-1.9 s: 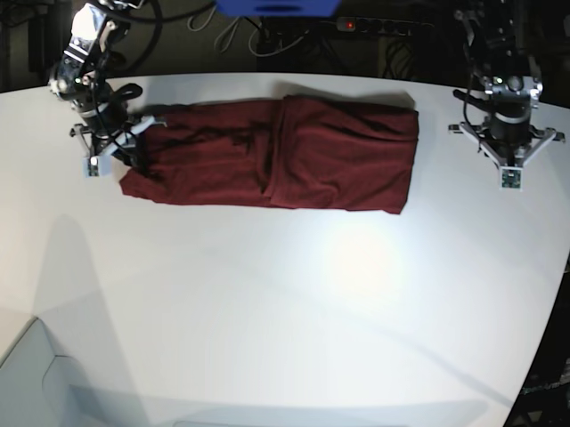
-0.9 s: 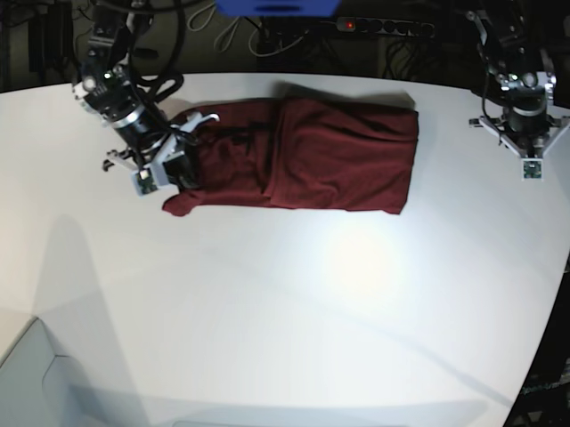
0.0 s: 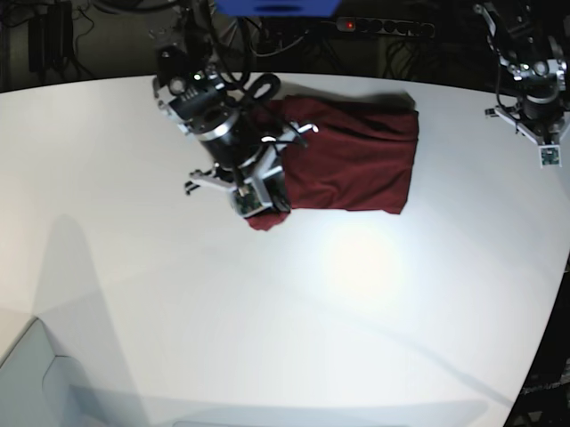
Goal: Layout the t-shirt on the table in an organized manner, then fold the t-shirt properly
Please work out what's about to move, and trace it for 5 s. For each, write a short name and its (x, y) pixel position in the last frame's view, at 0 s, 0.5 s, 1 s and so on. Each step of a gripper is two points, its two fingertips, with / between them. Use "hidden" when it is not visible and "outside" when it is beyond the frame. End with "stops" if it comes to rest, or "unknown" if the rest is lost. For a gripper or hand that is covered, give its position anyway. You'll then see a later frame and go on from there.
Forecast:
dark red t-shirt: (322, 156) (329, 157) (341, 160) (353, 160) stops
robot's left gripper: (539, 143)/(539, 143) (531, 142)/(531, 142) (439, 149)/(439, 149) (420, 154)/(420, 154) (426, 158)/(426, 158) (466, 162)/(466, 162) (502, 156)/(502, 156) stops
robot's right gripper: (281, 207)/(278, 208) (333, 193)/(330, 195) (370, 201)/(368, 202) (423, 185)/(420, 187) (422, 195)/(420, 197) (423, 200)/(421, 203) (430, 193)/(428, 195) (434, 187)/(426, 200) (415, 198)/(397, 215) (380, 174)/(356, 191) (396, 145)/(382, 160)

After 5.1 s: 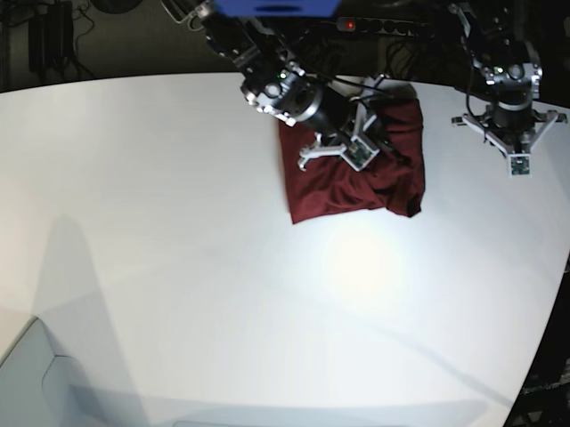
dark red t-shirt: (354, 159) (356, 158) (361, 154) (361, 154) (361, 154) (363, 154) (363, 154) (363, 154) (365, 154) (369, 156) (375, 159)
robot's left gripper: (506, 156)/(505, 156) (509, 157)/(509, 157) (516, 155)/(516, 155) (521, 165)/(521, 165) (549, 156)/(549, 156) (535, 165)/(529, 166) (490, 190)/(453, 189) (441, 199)/(406, 198) (421, 197)/(408, 197) (441, 215)/(439, 215) (437, 216)/(435, 216)
robot's right gripper: (394, 149)/(386, 157) (414, 130)/(413, 132) (425, 104)/(416, 118) (419, 100)/(406, 124) (428, 123)/(415, 144) (452, 96)/(443, 120) (393, 171)/(374, 192) (318, 196)/(296, 212) (307, 200)/(285, 215) (307, 200)/(285, 215) (303, 199)/(281, 214)

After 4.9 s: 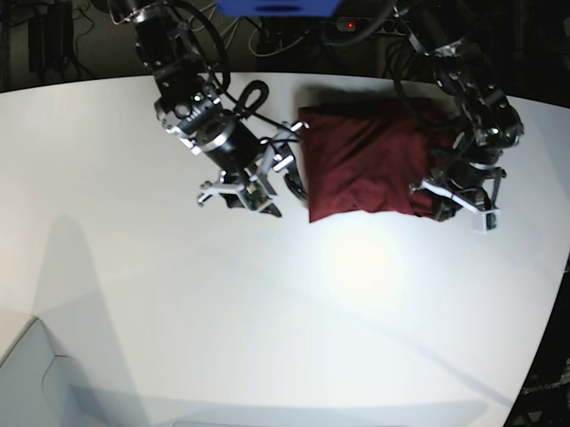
dark red t-shirt: (375, 159) (375, 158) (374, 158) (374, 159) (373, 160) (365, 162) (346, 165) (328, 169) (300, 195) (286, 203) (284, 206)
robot's left gripper: (439, 220)/(437, 220) (454, 195)/(435, 197) (483, 200)/(436, 202) (458, 169)/(411, 172) (434, 153)/(392, 162) (413, 154)/(399, 158) (402, 159)/(397, 159) (366, 208)/(362, 204) (285, 246)/(283, 240) (263, 245)/(262, 239) (271, 288)/(261, 249)
robot's right gripper: (303, 199)/(281, 214) (304, 199)/(282, 214) (306, 194)/(280, 212) (306, 190)/(280, 208) (305, 185)/(279, 203) (305, 185)/(279, 203) (254, 216)/(225, 230) (177, 228)/(148, 233) (106, 225)/(78, 224) (99, 213)/(72, 211) (99, 212)/(72, 211)

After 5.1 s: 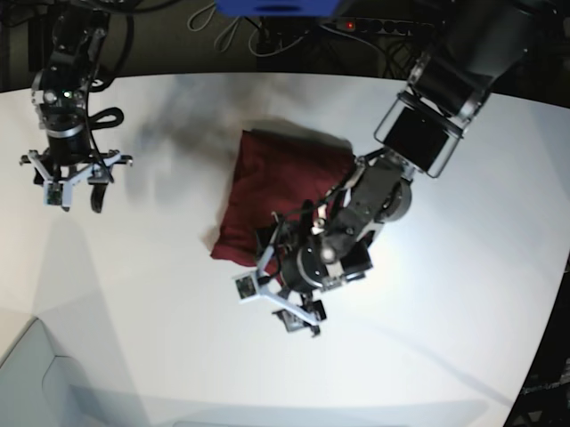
dark red t-shirt: (284, 206) (284, 206) (284, 206) (284, 206) (284, 206) (283, 206) (280, 207) (275, 210) (269, 213) stops
robot's left gripper: (277, 307)/(264, 263) (381, 323)/(352, 288) (455, 186)/(455, 186) (375, 179)/(375, 179) (347, 176)/(346, 176) (345, 169)/(345, 169) (342, 170)/(341, 170) (317, 165)/(317, 165) (369, 144)/(368, 144) (371, 44)/(370, 44) (373, 26)/(372, 26)
robot's right gripper: (99, 212)/(72, 211) (100, 203)/(73, 201) (123, 186)/(122, 186) (119, 167)/(118, 168) (111, 168)/(110, 168) (110, 170)/(109, 170) (110, 170)/(109, 170) (109, 178)/(108, 178) (110, 168)/(109, 168) (107, 80)/(107, 80) (164, 7)/(163, 7)

